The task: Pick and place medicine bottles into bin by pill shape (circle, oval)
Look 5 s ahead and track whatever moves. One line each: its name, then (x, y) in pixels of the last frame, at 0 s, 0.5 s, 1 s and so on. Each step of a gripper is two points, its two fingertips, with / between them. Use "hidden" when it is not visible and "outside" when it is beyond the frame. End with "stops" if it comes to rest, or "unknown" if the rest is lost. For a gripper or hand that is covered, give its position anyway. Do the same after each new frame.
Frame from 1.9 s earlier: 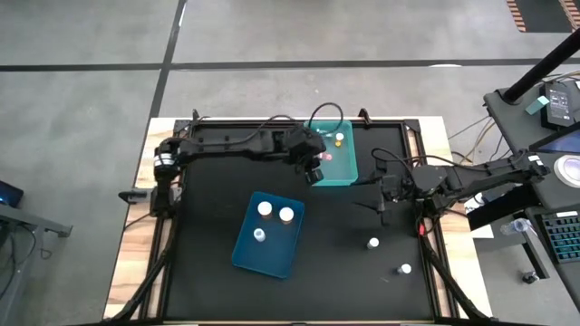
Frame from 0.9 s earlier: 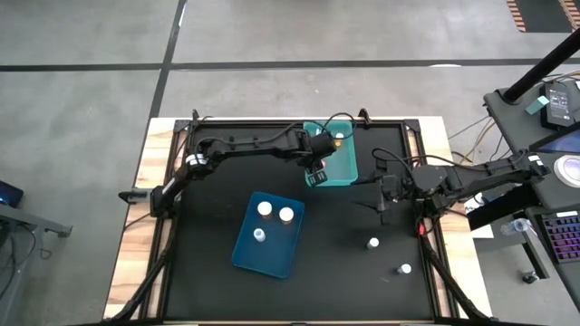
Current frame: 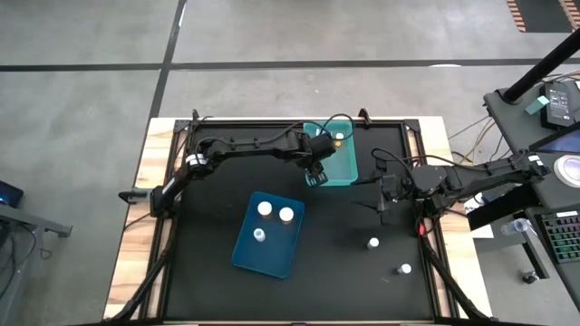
left gripper: (317, 158)/(318, 177) (321, 154)/(320, 174) (310, 187)/(304, 206) (289, 222)/(287, 235) (282, 223)/(279, 235) (282, 223)/(278, 235) (283, 221)/(280, 233) (284, 220)/(281, 233) (284, 220)/(281, 232) (279, 216)/(277, 229) (271, 211)/(269, 224)
right gripper: (350, 184)/(351, 202) (350, 184)/(351, 202) (349, 186)/(350, 204) (343, 197)/(345, 213) (345, 218)/(351, 234) (363, 227)/(372, 243) (367, 233)/(377, 247) (366, 235)/(376, 249) (366, 238)/(375, 248) (358, 237)/(365, 246) (343, 233)/(349, 242)

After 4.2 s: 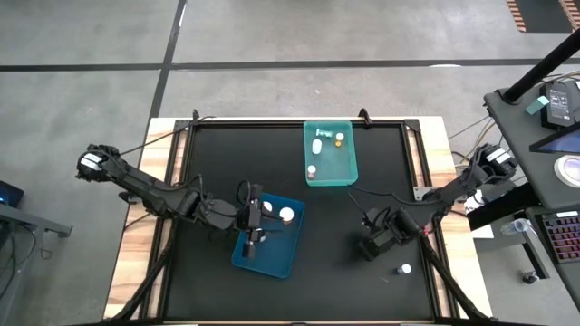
small white-capped bottle: hidden hidden hidden (325, 232) (295, 228) hidden hidden hidden hidden hidden (282, 233)
left gripper: (284, 219)/(282, 232) (276, 214)/(274, 227) (268, 209)/(266, 222) (260, 205)/(258, 217) (250, 193)/(248, 205) stops
right gripper: (367, 239)/(374, 248) (352, 235)/(358, 244) (337, 232)/(342, 241) (323, 228)/(326, 237) (292, 225)/(295, 234) (279, 227)/(280, 236) (278, 228)/(279, 237) (280, 228)/(281, 237) (279, 226)/(281, 239) (279, 224)/(282, 241) (286, 225)/(291, 243)

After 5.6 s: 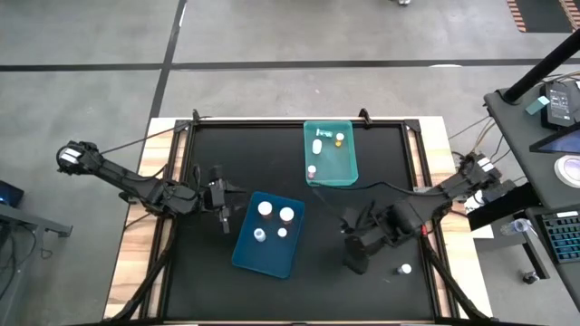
clear white-capped bottle: (403, 269) hidden hidden hidden hidden hidden hidden (358, 238) (335, 226) (313, 221) (310, 213)
left gripper: (248, 191)/(246, 205) (248, 191)/(246, 205) (248, 191)/(246, 205) (248, 191)/(246, 205) (248, 191)/(246, 205) (248, 191)/(247, 204) (248, 190)/(247, 203) (250, 190)/(249, 204) (261, 197)/(259, 210) (271, 204)/(269, 217) (273, 205)/(273, 218)
right gripper: (342, 235)/(350, 250) (368, 251)/(379, 265) (390, 264)/(402, 276) (392, 264)/(404, 276) (397, 265)/(404, 273) (389, 258)/(394, 266) (373, 247)/(378, 255) (357, 233)/(361, 243) (336, 222)/(338, 231) (317, 216)/(316, 226) (314, 208)/(314, 218)

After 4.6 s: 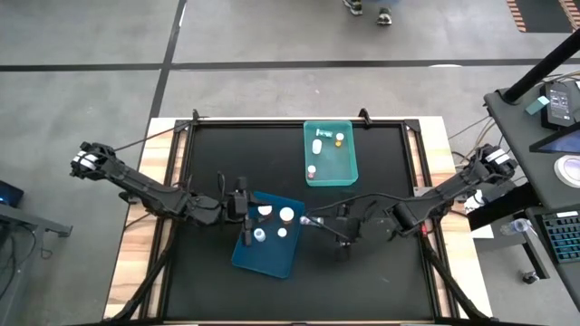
clear white-capped bottle: (312, 220) (310, 211) (309, 210) (304, 216) (298, 222) (288, 235) (283, 245) stops
left gripper: (272, 205)/(270, 217) (274, 206)/(274, 218) (275, 206)/(275, 219) (273, 204)/(272, 221) (270, 203)/(270, 222) (265, 200)/(266, 220) (262, 199)/(264, 219) (264, 202)/(264, 222) (266, 206)/(265, 227) (269, 211)/(267, 232) (276, 216)/(273, 235)
right gripper: (315, 216)/(314, 225) (314, 206)/(314, 216) (313, 206)/(313, 215) (306, 211)/(308, 220) (300, 217)/(303, 226) (288, 230)/(293, 238) (282, 239)/(288, 246) (283, 240)/(290, 249) (288, 236)/(294, 250) (292, 233)/(297, 250) (299, 234)/(303, 248)

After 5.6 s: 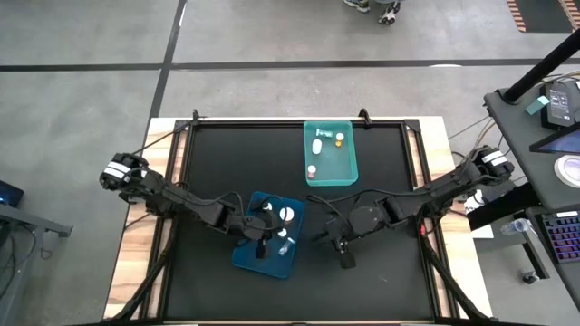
left gripper: (289, 223)/(285, 237) (290, 223)/(286, 237) (290, 224)/(286, 237) (269, 220)/(266, 228) (253, 207)/(252, 211) (243, 198)/(243, 201) (235, 197)/(235, 198) (228, 192)/(228, 195) stops
right gripper: (310, 238)/(312, 243) (310, 238)/(312, 242) (311, 238)/(313, 242) (315, 237)/(318, 244) (327, 215)/(329, 224) (343, 199)/(345, 207) (359, 196)/(361, 202) (375, 189)/(377, 196) (370, 182)/(370, 188) (370, 180)/(369, 186) (370, 178)/(369, 183)

